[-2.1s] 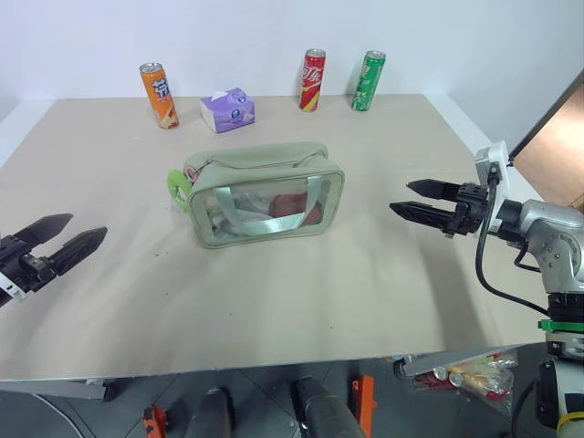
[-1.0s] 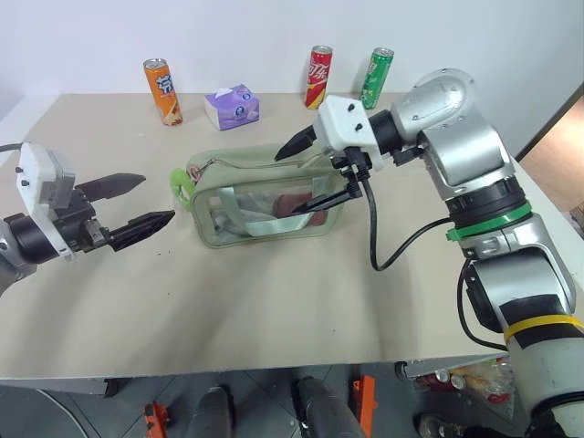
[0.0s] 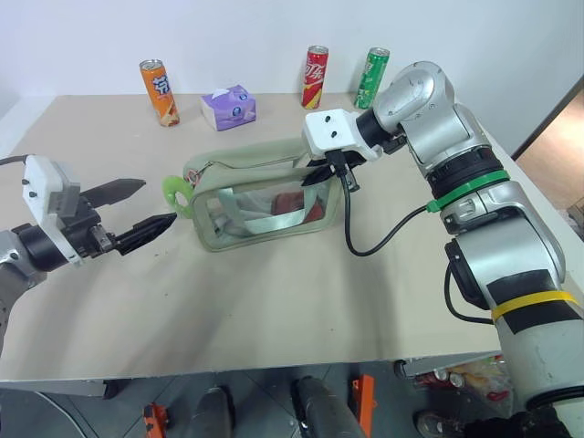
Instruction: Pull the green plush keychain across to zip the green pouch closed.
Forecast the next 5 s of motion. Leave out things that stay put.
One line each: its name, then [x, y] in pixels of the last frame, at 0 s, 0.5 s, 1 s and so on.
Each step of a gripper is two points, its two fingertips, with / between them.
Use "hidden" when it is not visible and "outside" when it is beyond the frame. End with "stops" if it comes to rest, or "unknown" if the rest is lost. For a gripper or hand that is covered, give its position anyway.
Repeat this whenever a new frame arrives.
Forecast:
green pouch with clear window: [263, 193] [249, 198] [276, 211] [300, 208] [272, 222] [272, 224] stops
green plush ring keychain: [179, 195] [152, 183] [188, 214] [213, 210] [180, 213] [183, 219] [187, 220] [185, 220] stops
left gripper: [146, 182]/[177, 215] [149, 183]/[180, 215] [150, 175]/[181, 209] [151, 169]/[181, 201] [158, 174]/[187, 204] [156, 177]/[186, 207] [153, 177]/[182, 206] [148, 178]/[179, 207] [146, 178]/[177, 206] [130, 178]/[162, 205] [132, 201]/[162, 230]
right gripper: [300, 171]/[301, 184] [297, 170]/[294, 187] [318, 179]/[316, 195] [341, 183]/[339, 200] [313, 207]/[309, 224] [317, 198]/[318, 222] [348, 174]/[359, 214] [370, 184]/[374, 217] [358, 197]/[359, 222] [359, 204]/[354, 215] [355, 203]/[350, 214]

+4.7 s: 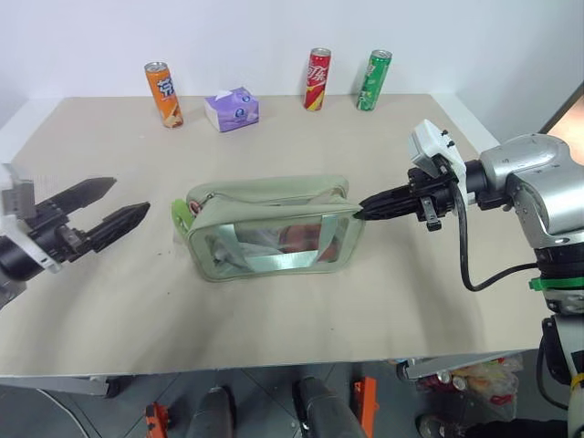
green plush ring keychain: [183, 219] [180, 218] [178, 219] [178, 219] [179, 217] [180, 212] [181, 162] [225, 164] [259, 179] [270, 152] [280, 172]
left gripper: [117, 180]/[150, 204] [141, 214]/[171, 246] [124, 206]/[153, 223] [150, 210]/[175, 227] [167, 216]/[184, 228] [176, 216]/[181, 222] [176, 164]/[178, 170] [220, 160]/[221, 167] [257, 172]/[257, 178] [274, 130]/[273, 140] [287, 154]/[284, 163]

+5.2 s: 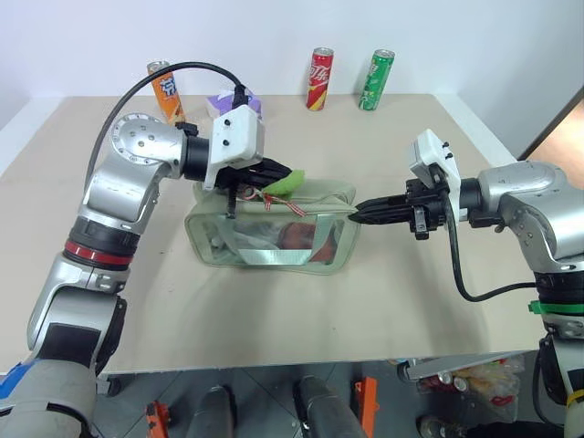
green plush ring keychain: [283, 185] [283, 148] [261, 179] [271, 187] [267, 189] stops
left gripper: [292, 171]/[287, 179] [299, 101]/[292, 138] [260, 134]/[259, 170] [231, 140]/[235, 176] [158, 195]/[170, 212] [173, 218]/[184, 235] [184, 209]/[190, 217] [185, 210]/[190, 215] stops
right gripper: [355, 207]/[348, 217] [355, 207]/[348, 217] [350, 204]/[344, 215] [349, 204]/[342, 215] [345, 205]/[339, 215] [344, 207]/[338, 217] [345, 208]/[339, 218] [345, 207]/[339, 217] [385, 164]/[379, 196] [340, 150]/[343, 193] [304, 153]/[311, 200]

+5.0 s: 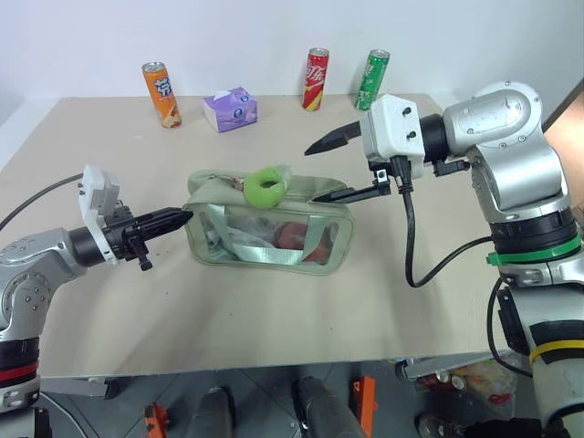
green pouch with clear window: [269, 221] [269, 221] [268, 221] [267, 221] [269, 220] [271, 220] [274, 219] [277, 223] [281, 224] [283, 226] [278, 221]
green plush ring keychain: [266, 187] [266, 187] [261, 185] [256, 183] [289, 174] [322, 166] [359, 163] [386, 217] [403, 213] [403, 235] [381, 213]
right gripper: [304, 153]/[311, 200] [283, 151]/[294, 196] [270, 147]/[282, 192] [255, 143]/[267, 190] [292, 145]/[299, 177] [329, 146]/[331, 165] [373, 151]/[370, 160] [395, 213]/[392, 220] [415, 208]/[413, 214] [413, 234]/[411, 241] [392, 205]/[389, 214]

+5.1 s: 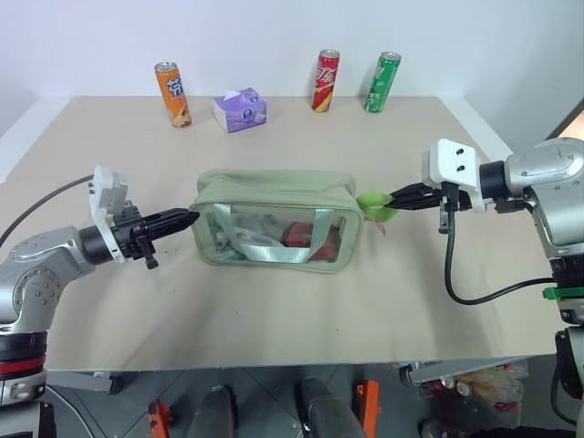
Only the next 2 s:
green plush ring keychain: [376, 206] [377, 254] [368, 253] [361, 247] [356, 245]
left gripper: [195, 211]/[200, 214] [196, 212]/[201, 215] [195, 212]/[200, 215] [181, 214]/[193, 225] [171, 216]/[188, 233]
right gripper: [387, 196]/[383, 205] [384, 253]/[381, 261] [375, 252]/[371, 259] [391, 208]/[386, 231] [404, 178]/[400, 214]

